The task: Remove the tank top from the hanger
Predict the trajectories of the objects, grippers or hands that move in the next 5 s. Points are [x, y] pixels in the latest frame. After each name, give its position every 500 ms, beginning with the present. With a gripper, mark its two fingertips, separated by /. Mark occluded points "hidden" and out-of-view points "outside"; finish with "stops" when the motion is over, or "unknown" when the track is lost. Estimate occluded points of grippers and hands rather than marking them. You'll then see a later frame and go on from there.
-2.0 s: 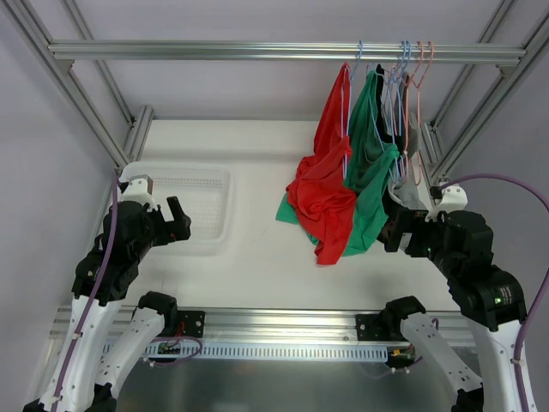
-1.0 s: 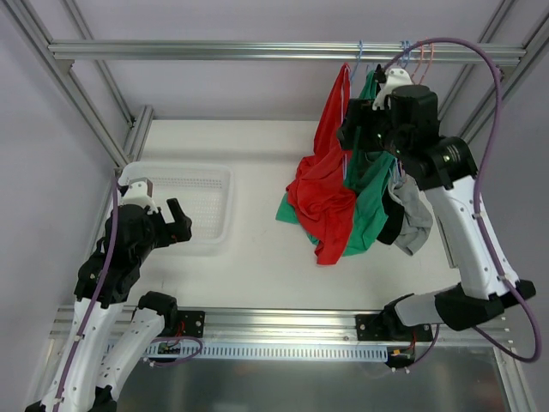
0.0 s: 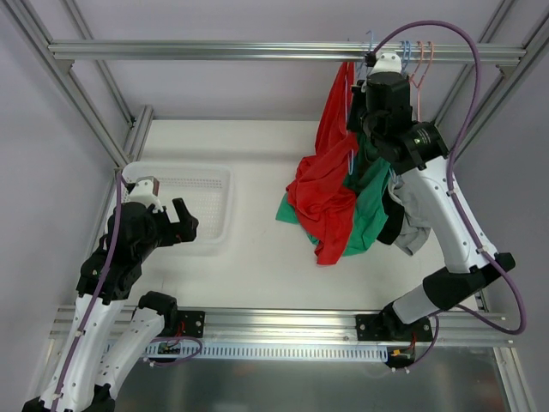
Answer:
red tank top: [327, 175] [325, 176] [331, 207] [339, 220] [339, 221] [328, 228] [303, 251] stops
blue wire hanger: [354, 106] [353, 125] [356, 195] [366, 217] [367, 224] [363, 221] [354, 160] [349, 137] [348, 137] [342, 105] [333, 108]
robot's left gripper: [165, 223]/[197, 220] [172, 223]/[203, 221] [264, 178]/[288, 195] [316, 162]/[328, 175] [321, 162]/[322, 163] [231, 108]/[231, 108] [289, 236]/[289, 237] [287, 279]/[288, 279] [260, 238]/[284, 258] [242, 246]/[266, 265] [242, 246]/[268, 263]
robot's right gripper: [352, 110]/[352, 110] [350, 131]/[350, 131] [368, 217]/[368, 217] [378, 240]/[378, 240] [379, 244]/[379, 244] [399, 293]/[399, 293] [363, 208]/[363, 208] [345, 169]/[345, 169] [347, 152]/[347, 152] [337, 110]/[337, 110] [320, 123]/[341, 124]

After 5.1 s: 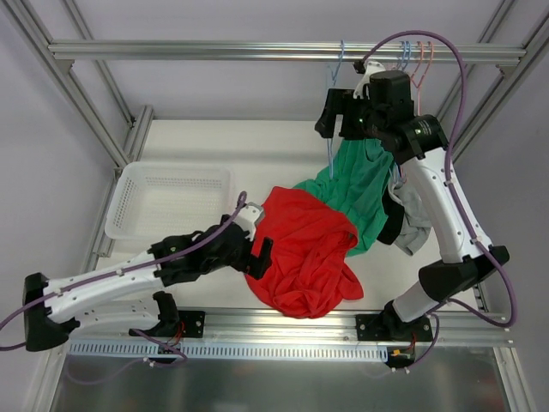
red tank top: [303, 254] [303, 254] [297, 252] [275, 223] [213, 172] [168, 168] [175, 194] [176, 206] stops
robot's left gripper: [245, 245]/[271, 262] [287, 265]/[312, 281] [295, 279]/[296, 280] [250, 193]/[251, 193] [167, 91]/[169, 91] [104, 68]/[106, 67] [153, 140]/[155, 140] [154, 197]/[182, 180] [175, 197]/[204, 194] [187, 220]/[214, 222] [182, 220]/[210, 220]
robot's right gripper: [317, 126]/[346, 127] [364, 179]/[397, 172] [366, 210]/[397, 198] [367, 210]/[398, 198] [365, 207]/[396, 195] [359, 206]/[389, 193] [351, 212]/[379, 200] [350, 204]/[379, 195] [369, 130]/[397, 129] [375, 119]/[391, 118] [373, 120]/[388, 118]

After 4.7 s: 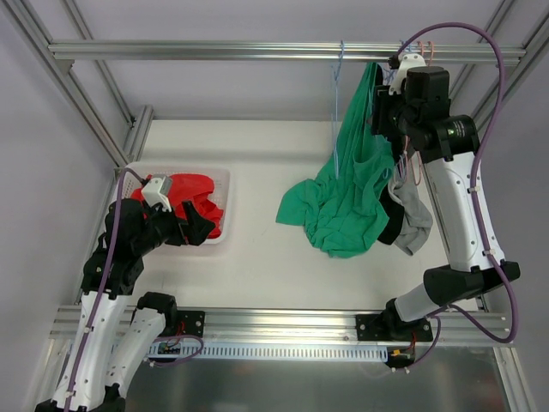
green tank top: [347, 185] [348, 184] [348, 184] [343, 187] [340, 184] [343, 194] [351, 230] [360, 260] [357, 266] [322, 242] [315, 250]
blue wire hanger: [383, 112] [389, 109] [387, 110] [379, 112] [372, 108] [378, 146] [392, 221] [400, 259] [398, 267] [366, 256] [410, 170]
robot's left gripper: [188, 220]/[214, 223] [178, 227]/[204, 221] [187, 230]/[212, 225] [185, 225]/[212, 225] [186, 225]/[212, 226] [190, 224]/[215, 228] [236, 201]/[252, 220] [330, 187]/[349, 220] [340, 192]/[341, 193] [209, 157]/[210, 157] [295, 257]/[295, 258]
robot's right gripper: [372, 121]/[387, 119] [380, 118]/[396, 117] [384, 118]/[400, 116] [374, 122]/[375, 122] [362, 119]/[362, 119] [373, 143]/[373, 143] [391, 240]/[391, 240] [407, 291]/[407, 291] [404, 294]/[404, 294] [380, 304]/[380, 304] [372, 164]/[372, 164]

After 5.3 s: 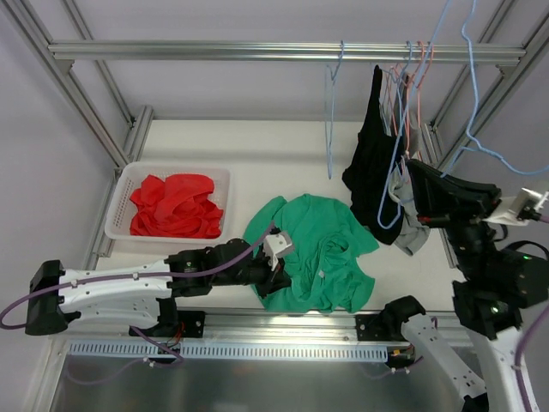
green tank top: [310, 255] [310, 255] [310, 255] [310, 255] [310, 255] [310, 255] [287, 225] [253, 185] [199, 150] [180, 180] [175, 204]
blue wire hanger: [440, 112] [390, 178] [367, 135] [346, 107] [344, 110] [356, 110] stops
robot's left gripper: [293, 281]/[293, 281] [250, 231]/[276, 253] [228, 232]/[253, 253] [230, 238]/[255, 259] [258, 243]/[286, 262] [306, 263]/[329, 284] [305, 266]/[306, 267] [238, 144]/[240, 145] [179, 107]/[181, 107] [156, 148]/[157, 147] [166, 200]/[167, 199]
robot's right gripper: [410, 159]/[410, 159] [382, 196]/[382, 196] [358, 119]/[358, 119] [342, 123]/[342, 123] [342, 144]/[373, 142] [383, 214]/[416, 201] [376, 245]/[404, 222] [374, 243]/[402, 221] [373, 242]/[401, 220] [369, 243]/[396, 221] [363, 244]/[387, 222]

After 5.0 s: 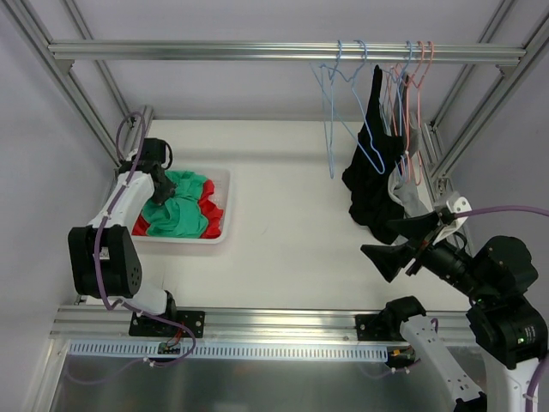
black tank top: [374, 173] [374, 173] [374, 173] [373, 173] [371, 173] [369, 174] [366, 185] [372, 210] [375, 231] [372, 242] [369, 243]
blue wire hanger: [353, 111] [353, 111] [353, 111] [353, 111] [353, 111] [352, 111] [348, 111] [341, 111] stops
blue wire hanger: [395, 113] [395, 113] [395, 113] [393, 113] [385, 112] [383, 117] [386, 153] [396, 200] [408, 236] [408, 251] [402, 249]
robot's left gripper: [166, 200]/[167, 199] [159, 204]/[170, 191] [129, 175]/[154, 151] [157, 191]/[187, 186] [168, 199]/[196, 200] [210, 200]/[232, 208] [251, 206]/[271, 223] [281, 209]/[301, 233] [353, 173]/[371, 206] [369, 187]/[372, 191] [350, 188]/[353, 191]
robot's right gripper: [363, 244]/[387, 222] [365, 204]/[395, 194] [381, 135]/[414, 131] [384, 116]/[403, 113] [386, 116]/[386, 116] [386, 112]/[386, 112] [385, 166]/[385, 166] [397, 218]/[397, 218] [412, 267]/[412, 267] [417, 280]/[417, 280] [409, 277]/[409, 277]

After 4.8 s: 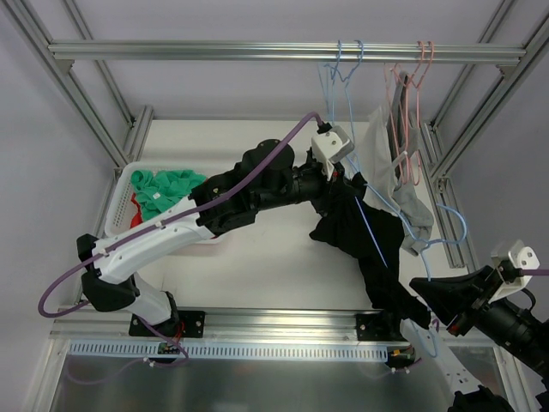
black tank top: [371, 243] [366, 244] [341, 240] [330, 264] [324, 278] stops
blue wire hanger: [330, 109] [330, 109] [330, 109] [330, 109] [330, 109] [330, 109] [331, 109] [341, 109] stops
blue wire hanger: [405, 249] [396, 250] [368, 261] [379, 147] [363, 112] [319, 162] [314, 107] [333, 109] [330, 109] [338, 109] [332, 110]
robot's left gripper: [357, 188]/[359, 190] [344, 186]/[345, 186] [245, 155]/[245, 156] [269, 228]/[269, 229] [276, 234]/[279, 236] [229, 217]/[260, 231] [224, 228]/[253, 244] [224, 232]/[253, 248] [229, 234]/[258, 249] [267, 253]/[293, 271] [320, 275]/[336, 304]
robot's right gripper: [414, 278]/[414, 278] [404, 280]/[404, 280] [388, 293]/[388, 293] [400, 210]/[400, 210] [358, 134]/[358, 134] [315, 168]/[315, 168] [314, 109]/[314, 109] [329, 115]/[329, 115] [313, 123]/[335, 125] [339, 174]/[370, 168] [379, 231]/[409, 217]

